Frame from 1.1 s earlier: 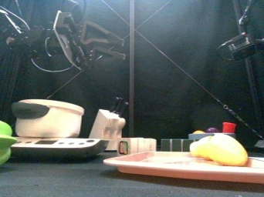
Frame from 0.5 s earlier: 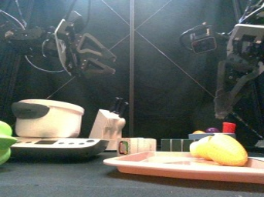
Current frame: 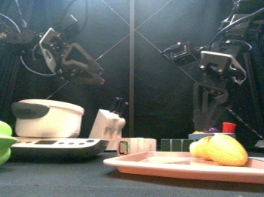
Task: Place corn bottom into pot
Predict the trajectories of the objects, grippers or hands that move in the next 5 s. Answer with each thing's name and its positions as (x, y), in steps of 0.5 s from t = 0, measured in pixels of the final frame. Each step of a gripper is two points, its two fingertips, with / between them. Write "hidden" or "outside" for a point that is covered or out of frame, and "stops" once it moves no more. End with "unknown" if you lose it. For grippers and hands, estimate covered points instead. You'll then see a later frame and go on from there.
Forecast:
yellow corn bottom piece: (204, 148) (204, 148) (203, 148) (202, 149) (177, 124) (133, 91) (81, 86) (70, 91) (68, 90) hidden hidden
left gripper: (102, 71)/(103, 82) (102, 71)/(103, 82) (101, 71)/(102, 82) (100, 72)/(102, 83) (92, 67)/(94, 79) (79, 65)/(82, 76) (71, 74)/(73, 84) (71, 74)/(73, 83) (71, 74)/(73, 83) (71, 70)/(73, 80) (70, 62)/(72, 73)
right gripper: (199, 131)/(205, 130) (200, 143)/(206, 140) (199, 153)/(205, 148) (199, 158)/(204, 153) (171, 132)/(179, 129) (123, 94)/(133, 95) (67, 87)/(80, 91) (56, 91)/(72, 96) (56, 85)/(78, 96) (63, 67)/(87, 84) (68, 46)/(92, 66)

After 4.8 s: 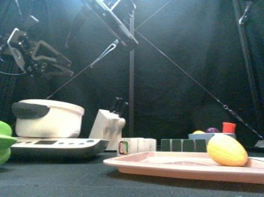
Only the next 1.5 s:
left gripper: (71, 63)/(73, 74) (69, 61)/(72, 72) (68, 60)/(71, 71) (67, 58)/(70, 69)
right gripper: (66, 46)/(91, 67) (70, 45)/(93, 66) (74, 44)/(95, 64) (77, 42)/(97, 63)

